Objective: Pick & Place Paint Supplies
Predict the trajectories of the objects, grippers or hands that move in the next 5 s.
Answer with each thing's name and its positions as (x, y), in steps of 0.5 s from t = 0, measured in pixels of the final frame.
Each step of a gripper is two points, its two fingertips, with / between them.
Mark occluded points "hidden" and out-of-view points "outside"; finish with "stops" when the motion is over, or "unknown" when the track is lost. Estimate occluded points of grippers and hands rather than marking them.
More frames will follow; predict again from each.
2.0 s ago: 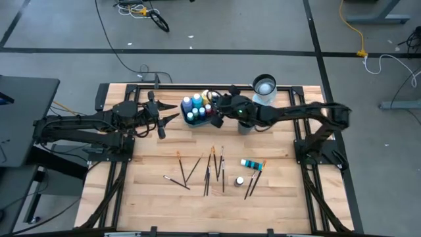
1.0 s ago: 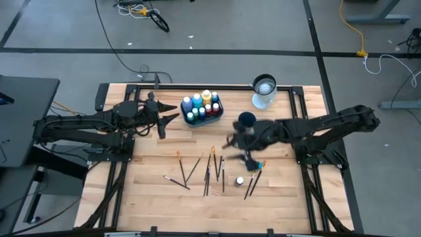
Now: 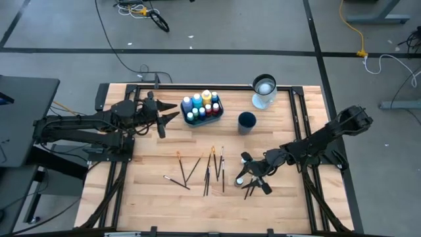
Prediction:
small dark paint bottle with white cap: (239, 182) (239, 182) (239, 182) (237, 180) (231, 169) (218, 149) (206, 130) (198, 118) stops
robot's right gripper: (241, 189)/(236, 180) (237, 189)/(233, 181) (236, 187)/(231, 178) (237, 187)/(233, 179) (224, 153)/(225, 148) (196, 121)/(198, 117) (194, 118)/(197, 114) (195, 119)/(198, 114) (192, 121)/(196, 113) (212, 149)/(213, 141) (237, 171)/(238, 163)

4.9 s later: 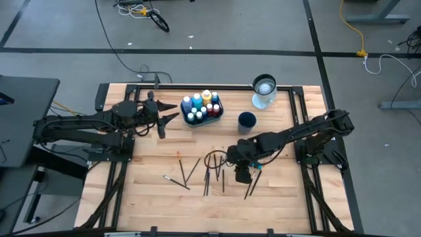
teal paint bottle with black label: (251, 164) (251, 164) (253, 164) (251, 163) (227, 140) (207, 120) (208, 113) stops
robot's right gripper: (235, 171)/(236, 163) (242, 166)/(244, 159) (244, 165)/(246, 158) (239, 166)/(240, 161) (204, 139)/(205, 133) (200, 117)/(203, 112) (203, 112)/(206, 108) (201, 114)/(206, 108) (199, 127)/(202, 119) (236, 160)/(235, 152) (265, 164)/(263, 157)

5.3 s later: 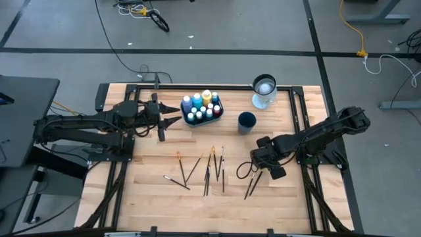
long paintbrush with orange bristles: (258, 178) (258, 179) (258, 180) (258, 180) (258, 180) (254, 180) (241, 168) (241, 128) (247, 110) (249, 117) hidden
robot's right gripper: (268, 166)/(265, 159) (268, 171)/(265, 164) (258, 168)/(256, 161) (266, 168)/(262, 161) (267, 168)/(263, 162) (262, 166)/(262, 166) (249, 149)/(249, 149) (250, 110)/(250, 109) (258, 93)/(258, 93) (255, 107)/(255, 106) (251, 112)/(250, 109)

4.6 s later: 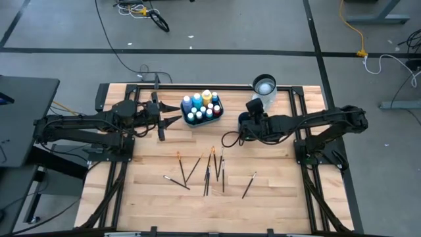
short black paintbrush with white bristles: (249, 185) (249, 185) (249, 185) (249, 185) (249, 185) hidden hidden hidden hidden hidden (230, 165)
robot's right gripper: (254, 108)/(253, 107) (251, 111)/(251, 108) (244, 113)/(245, 109) (225, 147)/(225, 142) (247, 173)/(245, 165) (255, 178)/(252, 172) (262, 180)/(260, 173) (266, 188)/(266, 181) (266, 187)/(266, 180) (266, 182)/(265, 181) (239, 155)/(239, 155)

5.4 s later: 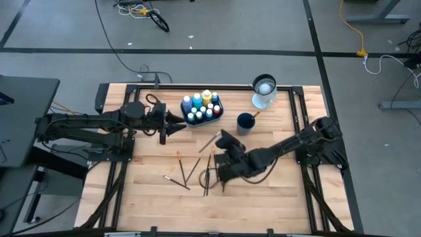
short black paintbrush with white bristles: (210, 142) (192, 144) (193, 146) (193, 142) hidden hidden (199, 118) (202, 122) (204, 126) (204, 124) (206, 121)
robot's left gripper: (185, 121)/(186, 126) (195, 132)/(195, 137) (194, 129)/(195, 133) (194, 127)/(195, 131) (194, 126)/(195, 129) (194, 124)/(194, 125) (193, 118)/(194, 118) (200, 123)/(200, 124) (205, 126)/(205, 127) (205, 124)/(205, 126) (205, 120)/(205, 122)
robot's right gripper: (221, 130)/(221, 130) (200, 126)/(200, 126) (199, 128)/(199, 128) (197, 124)/(197, 124) (197, 117)/(197, 117) (196, 119)/(195, 118) (221, 103)/(223, 100) (224, 113)/(225, 110) (203, 126)/(205, 116) (200, 124)/(202, 116) (201, 119)/(201, 119)

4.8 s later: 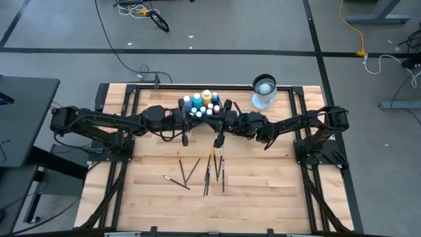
short black paintbrush with white bristles: (204, 122) (214, 120) (237, 116) hidden hidden hidden hidden hidden hidden hidden hidden
robot's left gripper: (205, 120)/(205, 121) (204, 121)/(204, 125) (204, 121)/(204, 125) (203, 121)/(204, 125) (203, 122)/(204, 126) (203, 122)/(204, 126) (194, 131)/(195, 134) (177, 136)/(179, 138) (176, 140)/(179, 142) (176, 149)/(178, 150) (173, 153)/(176, 155)
robot's right gripper: (201, 118)/(202, 117) (211, 121)/(211, 121) (240, 113)/(240, 113) (237, 120)/(237, 120) (235, 124)/(237, 121) (228, 121)/(231, 115) (216, 134)/(217, 129) (216, 134)/(217, 128) (215, 133)/(216, 127) (212, 129)/(214, 123) (212, 128)/(213, 122)

